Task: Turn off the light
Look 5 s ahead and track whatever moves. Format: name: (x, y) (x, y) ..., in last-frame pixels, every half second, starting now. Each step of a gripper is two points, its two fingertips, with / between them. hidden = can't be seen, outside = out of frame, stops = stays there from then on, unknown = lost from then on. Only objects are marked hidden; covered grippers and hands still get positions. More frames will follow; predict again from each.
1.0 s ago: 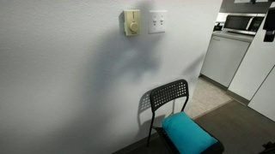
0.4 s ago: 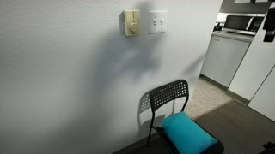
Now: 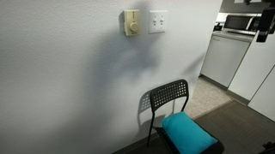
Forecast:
gripper: (269, 33)/(261, 41) (239, 37)/(237, 46) (217, 36)/(219, 46) (208, 34)/(210, 44) (187, 32)/(193, 42) (172, 23)/(180, 34) (165, 18)/(170, 30) (163, 19)/(168, 31) (162, 20)/(168, 32) (162, 22)/(168, 33) (162, 23)/(168, 35)

